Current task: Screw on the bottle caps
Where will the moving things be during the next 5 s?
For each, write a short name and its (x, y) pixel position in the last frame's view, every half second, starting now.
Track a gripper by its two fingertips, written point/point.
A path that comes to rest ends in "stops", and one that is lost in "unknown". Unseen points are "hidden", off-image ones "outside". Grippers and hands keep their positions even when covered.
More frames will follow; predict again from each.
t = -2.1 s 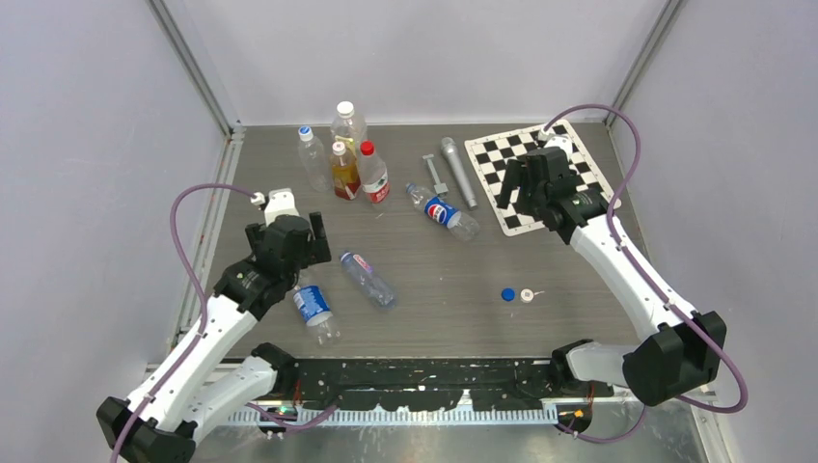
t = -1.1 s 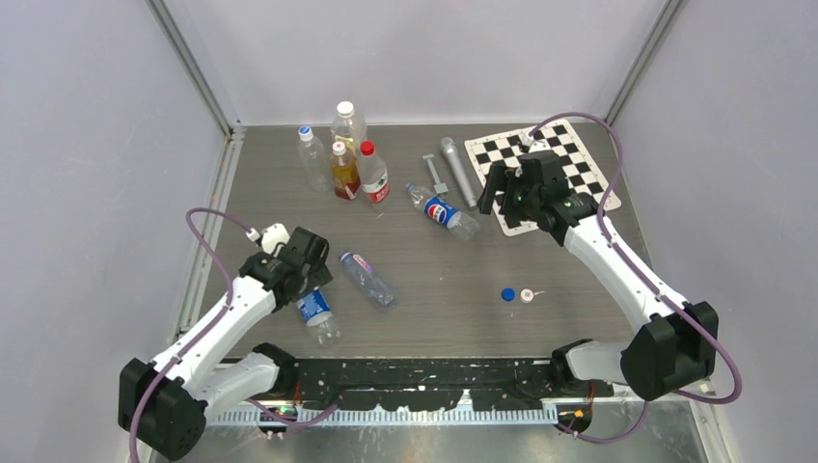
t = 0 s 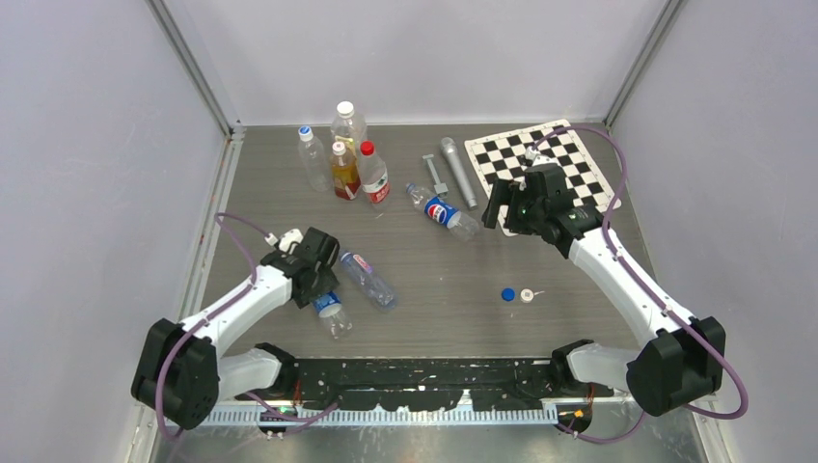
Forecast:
clear bottle with blue label: (326, 303) (304, 251) (329, 229) (359, 234) (369, 240) (373, 245) (376, 248) (379, 258) (384, 256) stops
blue bottle cap: (507, 294) (507, 294) (507, 294) (507, 294) (508, 295) (508, 295) (509, 291) hidden hidden (433, 231) (437, 228)
robot's left gripper: (311, 297)/(329, 286) (295, 256)/(313, 251) (317, 228)/(333, 235) (358, 227)/(369, 241) (368, 236)/(378, 251) (371, 238)/(380, 253) (374, 239)/(383, 255) (380, 248)/(387, 264) (389, 242)/(394, 259) stops
robot's right gripper: (485, 218)/(519, 223) (485, 226)/(522, 232) (487, 254)/(524, 263) (493, 287)/(520, 299) (502, 289)/(521, 299) (503, 292)/(516, 299) (505, 291)/(516, 297) (478, 225)/(489, 225) (442, 227)/(449, 221) (436, 234)/(442, 228) (437, 228)/(442, 221)

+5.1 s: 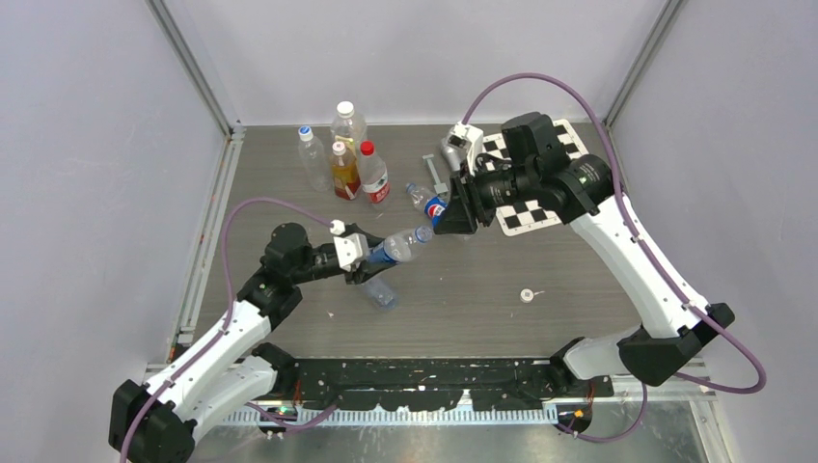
clear bottle with blue label: (387, 252) (387, 253) (389, 258) (390, 263) (391, 265) (391, 267) (387, 265) (385, 255) (386, 240) (396, 232) (400, 234)
blue bottle cap: (437, 228) (431, 233) (428, 239) (430, 242) (431, 245) (432, 246) (427, 242) (420, 234) (421, 218) (432, 210) (432, 211)
robot's left gripper: (390, 243)/(395, 261) (390, 246)/(395, 263) (391, 251)/(394, 269) (395, 264)/(396, 280) (400, 261)/(400, 276) (393, 261)/(394, 275) (391, 257)/(393, 271) (386, 248)/(391, 263) (385, 234)/(393, 247) (397, 227)/(404, 240) (400, 221)/(409, 233)
robot's right gripper: (436, 229)/(441, 221) (430, 240)/(435, 231) (429, 245)/(432, 235) (432, 257)/(433, 246) (433, 257)/(433, 244) (432, 255)/(432, 243) (429, 249)/(429, 236) (420, 240)/(423, 231) (415, 218)/(425, 216) (425, 207)/(436, 214) (415, 194)/(442, 208)

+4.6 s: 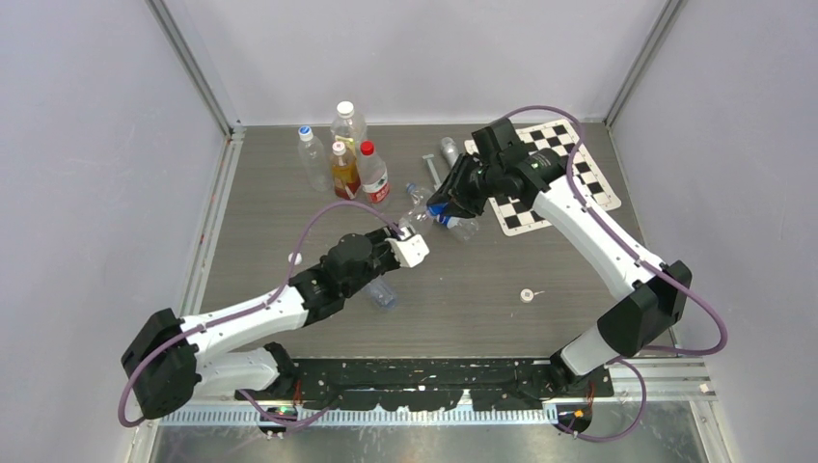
clear bottle with blue label: (400, 230) (399, 236) (402, 245) (408, 256) (409, 259) (410, 257) (410, 248) (409, 234) (403, 233) (405, 251) (407, 258)
blue bottle cap: (436, 208) (431, 212) (434, 219) (444, 227) (446, 228) (445, 224) (445, 220) (447, 215) (443, 217) (449, 240) (452, 248)
robot's left gripper: (400, 227)/(407, 240) (392, 224)/(401, 236) (400, 237)/(405, 250) (411, 248)/(414, 261) (413, 251)/(416, 264) (415, 249)/(417, 263) (414, 237)/(418, 250) (407, 229)/(412, 242) (395, 221)/(399, 234) (407, 250)/(406, 265) (410, 253)/(409, 267)
robot's right gripper: (429, 205)/(439, 213) (419, 186)/(448, 197) (441, 207)/(460, 192) (449, 229)/(456, 213) (450, 230)/(454, 216) (449, 229)/(452, 220) (445, 217)/(452, 212) (444, 215)/(453, 220) (451, 219)/(470, 200) (460, 253)/(460, 222) (456, 256)/(454, 230)

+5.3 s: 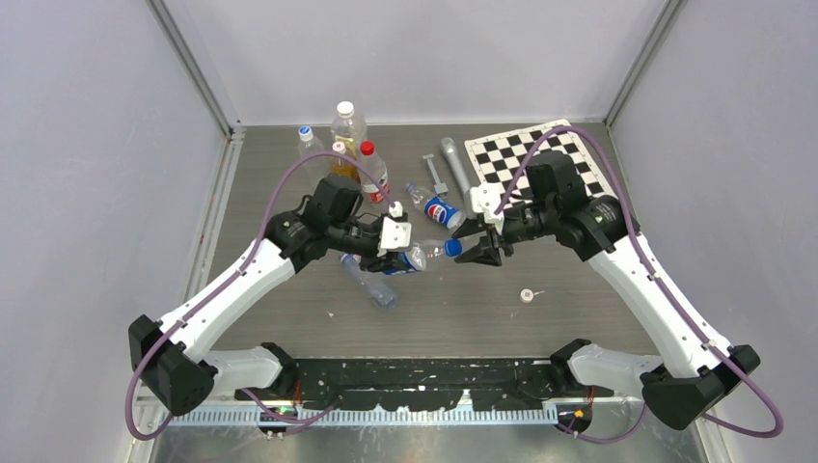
clear bottle with blue label: (408, 258) (406, 255) (401, 238) (405, 226) (401, 235) (409, 256) (410, 256) (409, 241) (408, 231) (399, 228) (408, 251)
blue bottle cap: (452, 248) (450, 243) (442, 224) (445, 215) (444, 223) (452, 240) (454, 241) (451, 226) (448, 217) (440, 214) (449, 232)
robot's left gripper: (411, 252)/(410, 266) (411, 252)/(410, 266) (407, 230)/(410, 244) (409, 219)/(412, 232) (408, 238)/(409, 251) (415, 249)/(415, 262) (416, 251)/(415, 264) (411, 233)/(414, 245) (404, 223)/(408, 235) (401, 227)/(404, 239) (412, 243)/(413, 256)
robot's right gripper: (455, 259)/(452, 237) (453, 252)/(451, 238) (439, 221)/(446, 217) (442, 210)/(461, 213) (459, 241)/(468, 214) (454, 253)/(453, 229) (452, 247)/(452, 233) (444, 221)/(453, 219) (442, 210)/(454, 214) (452, 218)/(464, 200) (453, 235)/(457, 212)

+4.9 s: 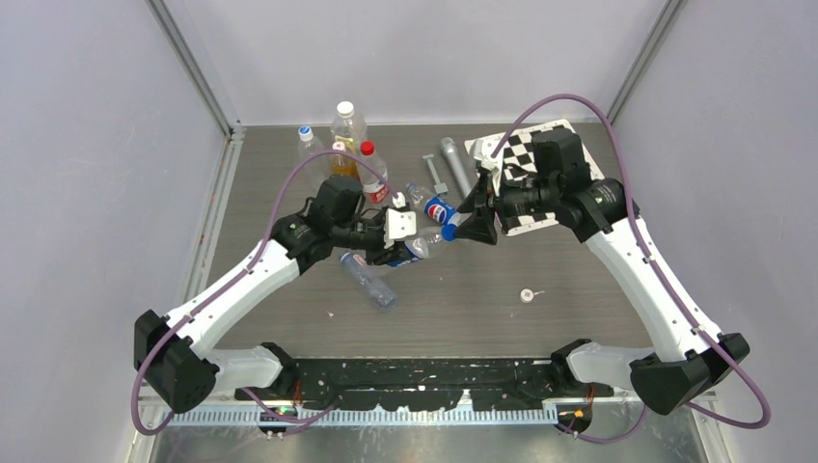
clear bottle with blue label: (408, 251) (409, 253) (409, 253) (410, 230) (421, 218) (425, 218) (438, 226) (451, 226) (497, 228) (555, 231) (557, 231)
blue bottle cap: (449, 231) (451, 234) (449, 233) (451, 218) (458, 207) (449, 193) (453, 192) (468, 187) hidden hidden hidden
robot's left gripper: (412, 243)/(412, 256) (414, 245)/(415, 258) (414, 245)/(414, 258) (416, 228)/(420, 240) (417, 214)/(423, 225) (422, 214)/(430, 225) (437, 216)/(446, 225) (432, 209)/(454, 232) (363, 197)/(399, 218) (342, 230)/(378, 246) (342, 233)/(378, 248)
robot's right gripper: (454, 233)/(458, 210) (450, 243)/(452, 223) (448, 238)/(450, 227) (447, 217)/(456, 217) (451, 190)/(474, 200) (450, 177)/(472, 178) (444, 193)/(465, 188) (455, 190)/(467, 187) (525, 173)/(542, 173) (576, 190)/(592, 195) (575, 197)/(590, 202)

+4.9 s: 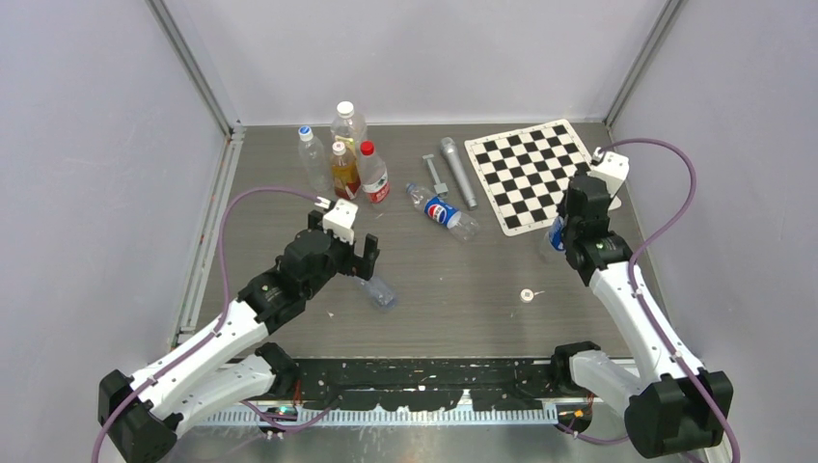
white bottle cap: hidden hidden hidden hidden hidden hidden (295, 258) (295, 258) (297, 254) (303, 247) (318, 237)
robot's left gripper: (342, 233)/(378, 249) (342, 233)/(379, 249) (343, 233)/(379, 249) (344, 233)/(381, 249) (350, 252)/(386, 261) (353, 271)/(388, 275) (295, 244)/(328, 231) (292, 252)/(306, 244) (297, 250)/(300, 248) (307, 245)/(308, 245) (323, 231)/(323, 231)
robot's right gripper: (576, 196)/(591, 202) (558, 199)/(581, 205) (552, 205)/(586, 213) (556, 207)/(596, 218) (568, 174)/(615, 185) (524, 173)/(565, 178) (483, 170)/(514, 181) (473, 168)/(503, 178) (473, 168)/(503, 178) (471, 169)/(501, 179) (446, 186)/(476, 189)

